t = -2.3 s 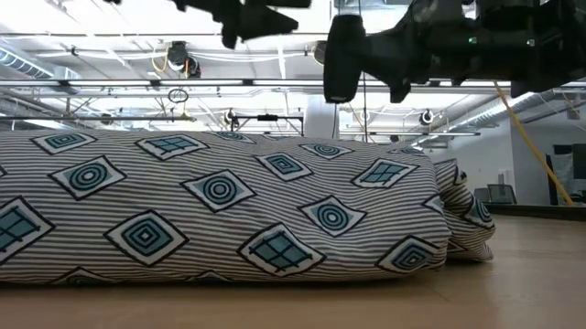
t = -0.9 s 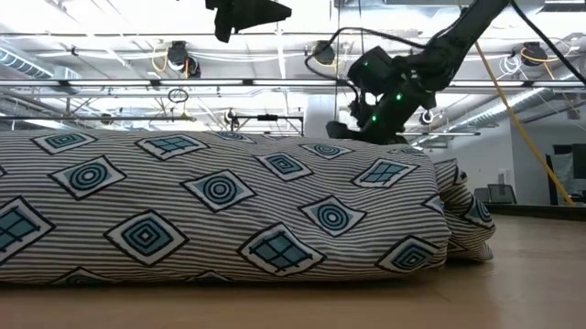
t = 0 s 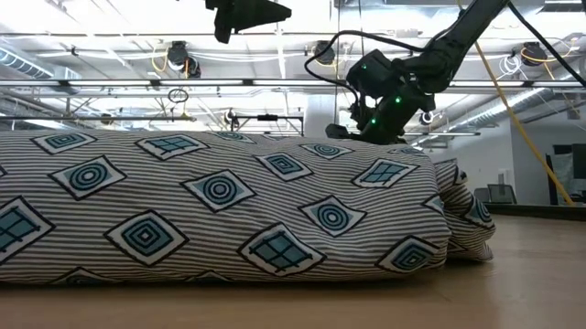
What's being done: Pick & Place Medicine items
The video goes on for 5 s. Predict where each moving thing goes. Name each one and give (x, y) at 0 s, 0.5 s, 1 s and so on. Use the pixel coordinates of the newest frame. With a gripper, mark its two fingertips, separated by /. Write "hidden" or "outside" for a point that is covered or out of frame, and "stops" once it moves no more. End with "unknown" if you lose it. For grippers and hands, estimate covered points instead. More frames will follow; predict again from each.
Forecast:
robot's left gripper: (289, 11)/outside (289, 11)/outside (289, 11)/outside (289, 11)/outside (289, 11)/outside (289, 11)/outside (289, 11)/outside (291, 13)/outside (214, 37)/outside (49, 150)/(48, 118) outside
robot's right gripper: (353, 163)/(362, 163) (351, 162)/(364, 163) (345, 162)/(361, 165) (336, 151)/(349, 155) (344, 164)/(355, 167) (353, 176)/(364, 180) (340, 137)/(348, 144) (384, 17)/(374, 36) outside outside/(445, 4) outside/(444, 9)

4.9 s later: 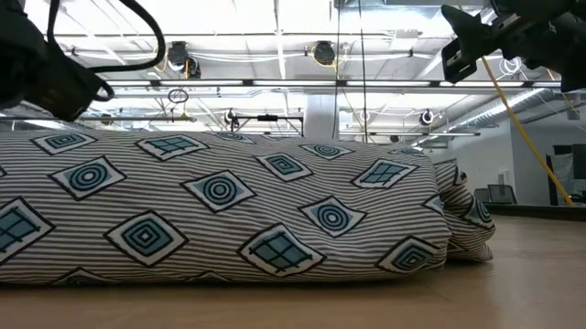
robot's left gripper: outside outside outside (87, 222)/(73, 232) (161, 195)/(169, 203) (29, 156)/(37, 142) outside outside outside outside outside
robot's right gripper: outside/(444, 8) outside/(444, 12) outside/(444, 13) outside/(443, 17) (455, 7)/(436, 27) (456, 11)/(436, 31) stops

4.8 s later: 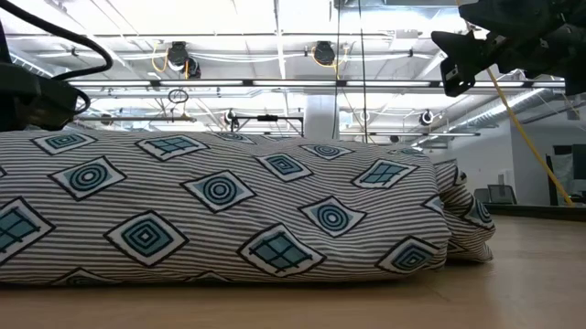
brown bandage roll: hidden hidden hidden (176, 128) (264, 99) (312, 86) (344, 79) (342, 79) (360, 28) (388, 22) (410, 35)
robot's left gripper: outside outside outside (139, 167)/(143, 160) (259, 108)/(261, 102) (310, 109)/(312, 105) (323, 98)/(325, 94) (322, 98)/(324, 94) (320, 29)/(322, 22) (327, 1)/outside outside
robot's right gripper: (455, 13)/(436, 32) (455, 13)/(436, 32) (455, 13)/(436, 32) (449, 14)/(431, 33) (419, 44)/(407, 63) (409, 51)/(389, 81) (381, 55)/(363, 81) (373, 67)/(369, 72) (389, 52)/(387, 55) (421, 51)/(418, 54) (432, 33)/(429, 36)

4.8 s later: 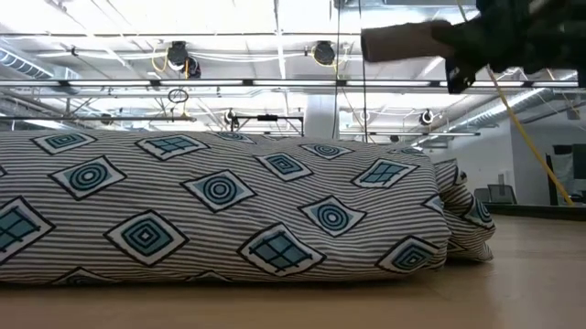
brown bandage roll: (410, 41) (409, 26) (394, 18) (391, 14) (386, 16) (380, 23) (381, 38) (379, 51) (378, 53) stops
robot's left gripper: outside outside (328, 14)/outside (339, 27)/outside (343, 25)/outside (348, 15)/(349, 8) (348, 19)/(349, 15) (347, 35)/(348, 31) (346, 42)/(347, 38) stops
robot's right gripper: (430, 42)/(427, 45) (428, 25)/(425, 28) (413, 18)/(411, 21) (415, 13)/(412, 17) (407, 18)/(404, 22) (405, 20)/(401, 25) (418, 14)/(405, 34) outside/(381, 0) (396, 24)/(382, 40) (392, 62)/(380, 74) (394, 72)/(385, 80)

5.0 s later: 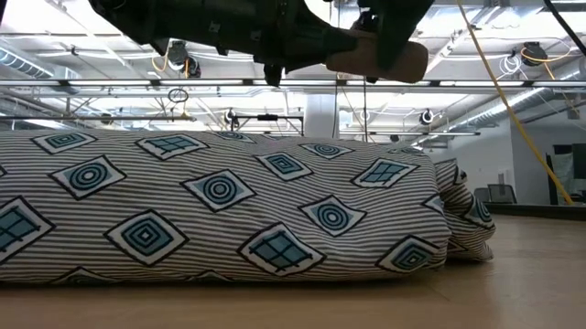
brown bandage roll: (376, 56) (376, 60) (376, 59) (387, 57) (343, 98) (316, 122) hidden hidden hidden hidden hidden
robot's left gripper: (346, 44)/(347, 40) (345, 49)/(346, 45) (344, 48)/(347, 41) outside (264, 19)/(265, 11) (216, 3)/outside (201, 40)/(203, 34) (201, 38)/(204, 32) (201, 38)/(204, 32) (200, 43)/(202, 36) (207, 28)/(209, 19)
robot's right gripper: (394, 72)/(385, 80) (390, 55)/(380, 67) (387, 58)/(384, 61) (388, 57)/(386, 60) (314, 77)/(315, 80) (330, 136)/(333, 138) (351, 161)/(354, 162) (350, 162)/(358, 166) (343, 152)/(356, 159) (335, 31)/(334, 50) outside

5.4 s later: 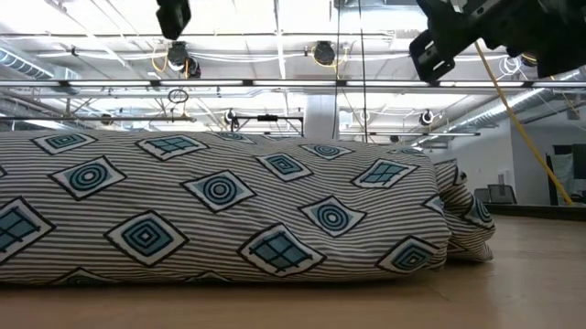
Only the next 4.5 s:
striped cloth bundle with blue diamonds: (234, 208) (234, 208) (234, 208) (234, 208) (234, 208) (233, 215) (233, 221) (231, 198) (232, 180) (223, 148)
robot's left gripper: outside (240, 17)/outside (253, 15)/outside outside (259, 85)/(245, 23) (239, 218)/(212, 228) (236, 256)/(207, 292) (261, 311)/(258, 321) (270, 234)/(266, 235) (256, 101)/(254, 92)
robot's right gripper: outside/(423, 2) outside/(424, 3) outside/(424, 4) outside/(425, 6) outside/(425, 10) outside/(425, 14) stops

